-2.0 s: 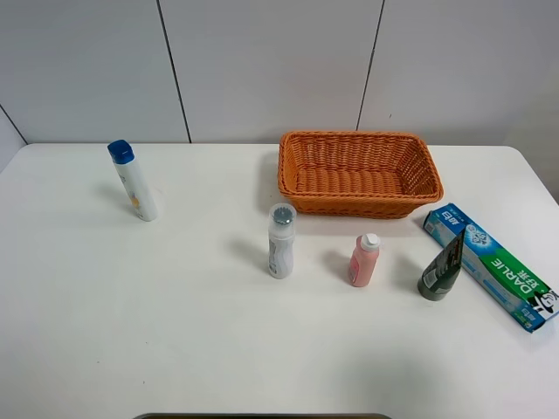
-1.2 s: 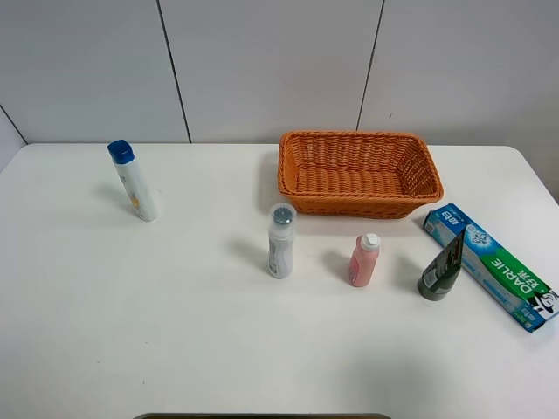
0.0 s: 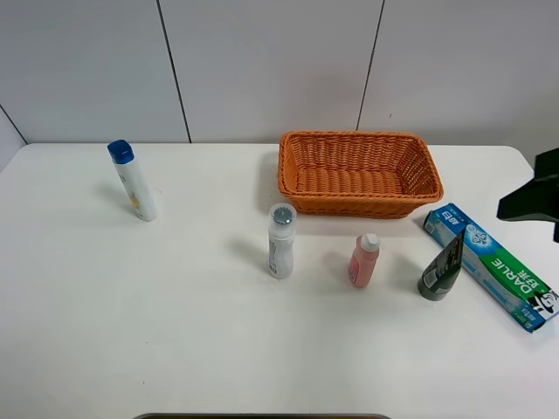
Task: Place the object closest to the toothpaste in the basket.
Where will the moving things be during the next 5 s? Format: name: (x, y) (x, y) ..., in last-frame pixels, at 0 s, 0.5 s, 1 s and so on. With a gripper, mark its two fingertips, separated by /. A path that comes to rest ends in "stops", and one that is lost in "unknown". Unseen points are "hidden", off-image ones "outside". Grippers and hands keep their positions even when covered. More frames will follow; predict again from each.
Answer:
dark green tube: (442, 271) (442, 271) (442, 271) (442, 271) (442, 271) (443, 270) (444, 267) (445, 262) (447, 249) (449, 194) (456, 154)
black robot gripper: (498, 216)/(555, 241) (477, 229)/(529, 253) (455, 242)/(504, 265) (434, 255)/(479, 277) (433, 258)/(468, 275) (436, 258)/(460, 269) (439, 256)/(456, 263) (440, 251)/(456, 259) (443, 236)/(457, 244) (447, 179)/(460, 187) (456, 141)/(468, 148)

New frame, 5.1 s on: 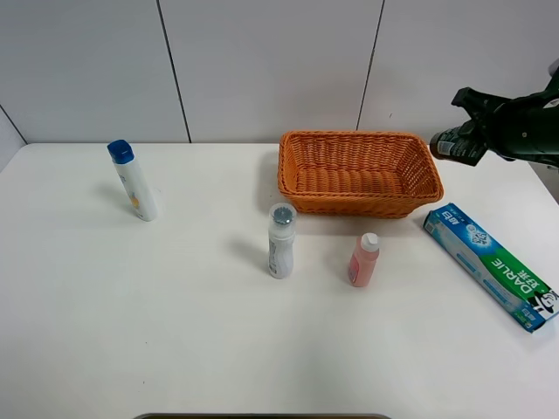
dark green tube: (458, 145) (428, 154) (397, 163) (396, 168) (396, 172) stops
black robot gripper: (459, 133)/(470, 140) (426, 144)/(437, 150) (393, 155)/(404, 161) (390, 153)/(409, 161) (387, 151)/(413, 162) (391, 154)/(426, 165) (427, 171)/(471, 178) (492, 183)/(548, 189) outside outside outside

